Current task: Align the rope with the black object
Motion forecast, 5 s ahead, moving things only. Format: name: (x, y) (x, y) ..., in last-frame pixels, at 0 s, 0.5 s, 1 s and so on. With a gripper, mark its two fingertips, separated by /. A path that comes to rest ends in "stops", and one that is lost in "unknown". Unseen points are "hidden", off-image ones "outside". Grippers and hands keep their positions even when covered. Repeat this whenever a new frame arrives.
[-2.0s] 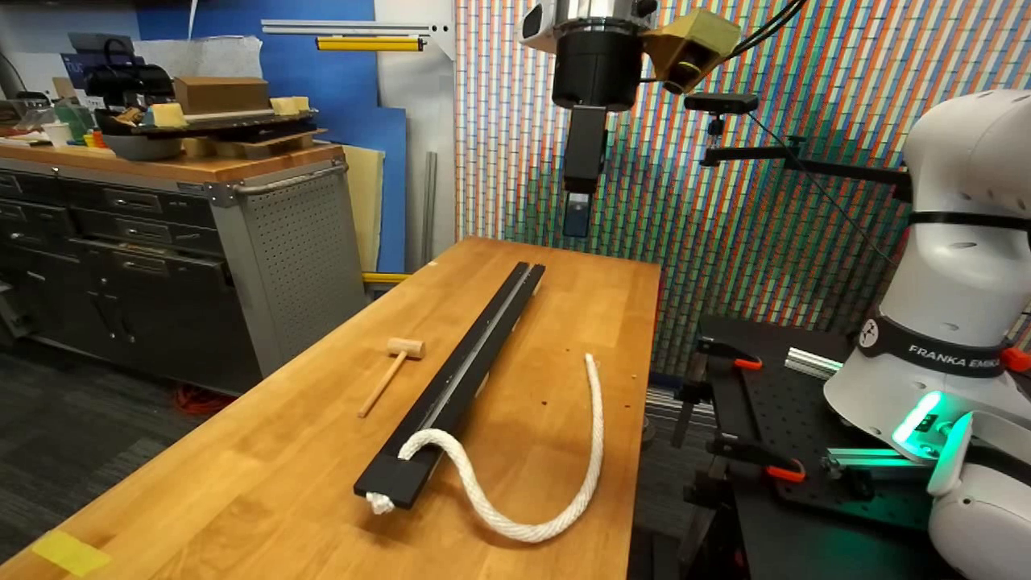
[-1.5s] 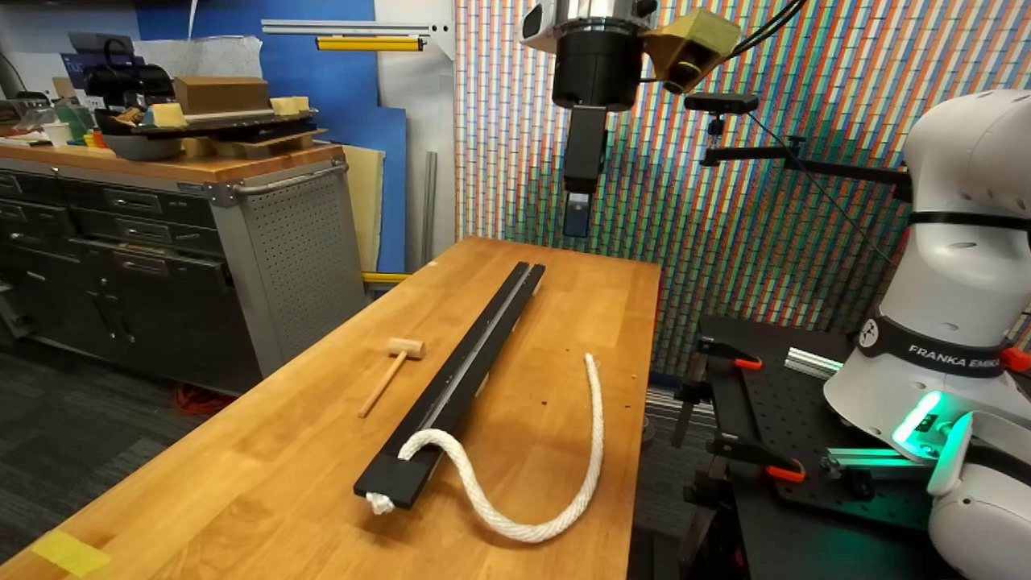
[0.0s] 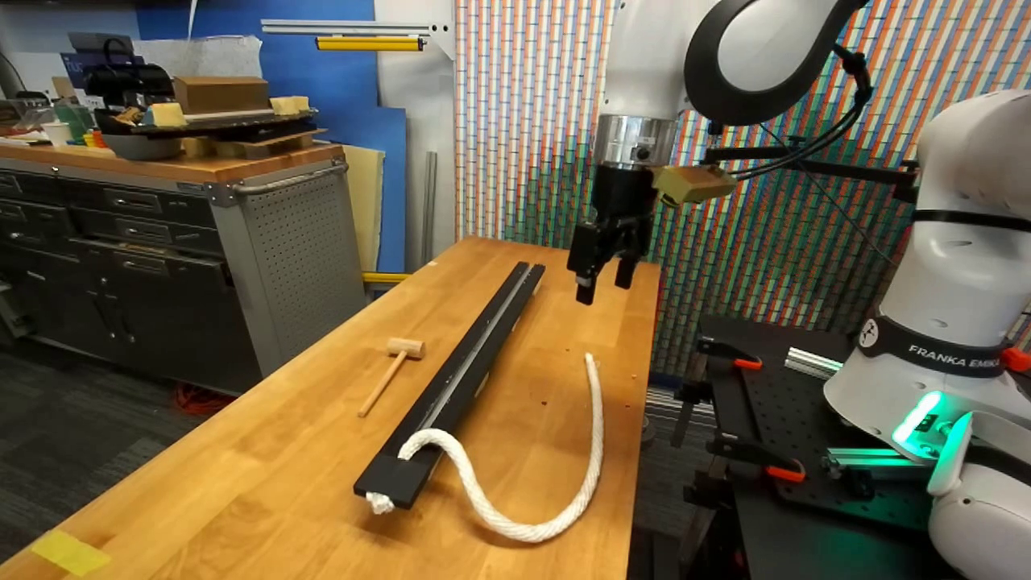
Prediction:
white rope: (514, 477) (514, 477) (514, 477) (514, 477) (514, 477) (514, 477) (514, 476) (512, 473) (510, 460) (504, 434) (492, 405)
gripper: (620, 287)/(585, 302) (616, 311)/(573, 324) (620, 333)/(574, 340) (622, 352)/(574, 356) (615, 361)/(567, 365) (603, 370)/(573, 372) (588, 367)/(582, 367) (583, 362)/(577, 362) (576, 335)/(570, 335) (578, 304)/(572, 304) (567, 261)/(562, 261)

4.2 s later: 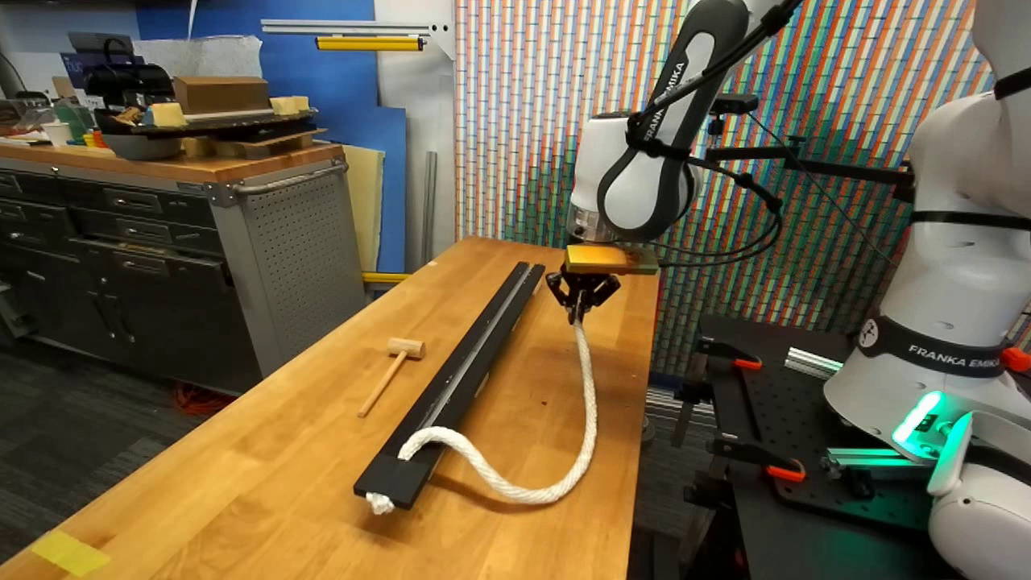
white rope: (509, 449) (500, 423) (486, 394) (473, 378) (462, 374) (459, 375) (459, 378) stops
gripper: (577, 322)/(572, 322) (575, 288)/(570, 288) (562, 247)/(557, 247) (555, 225)/(550, 224) (553, 221)/(548, 221) (543, 238)/(539, 237) (542, 248)/(538, 248) (546, 261)/(541, 261) (538, 264)/(533, 264) (524, 267)/(519, 267) (517, 266)/(513, 266)

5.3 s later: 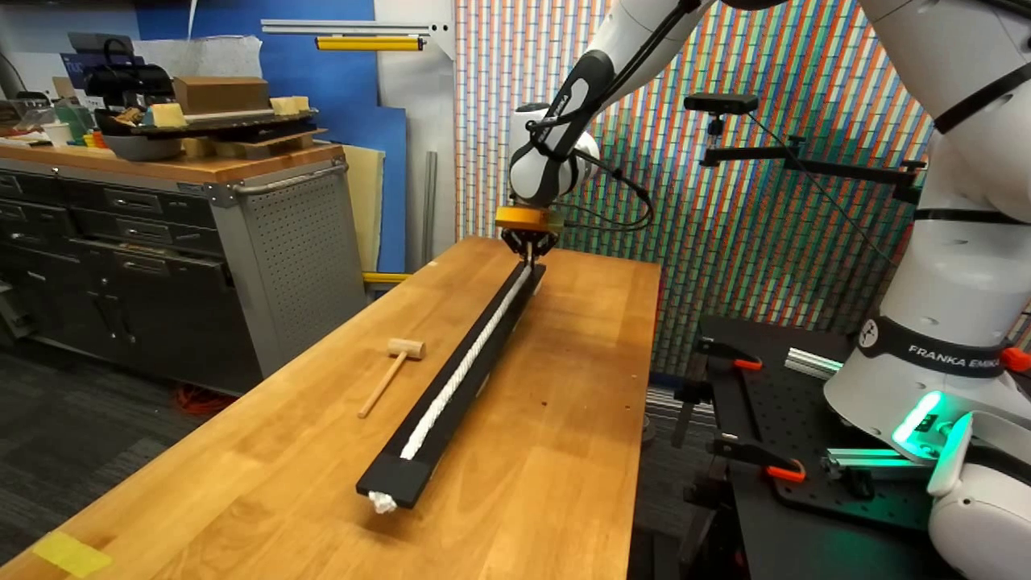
gripper: (532, 267)/(527, 267) (546, 265)/(541, 265) (542, 263)/(538, 262) (538, 263)/(533, 262) (534, 267)/(530, 267) (531, 267)/(527, 266) (537, 267)/(519, 263) (541, 257)/(505, 249) (519, 240)/(480, 234) (509, 234)/(467, 234) (529, 240)/(493, 251)

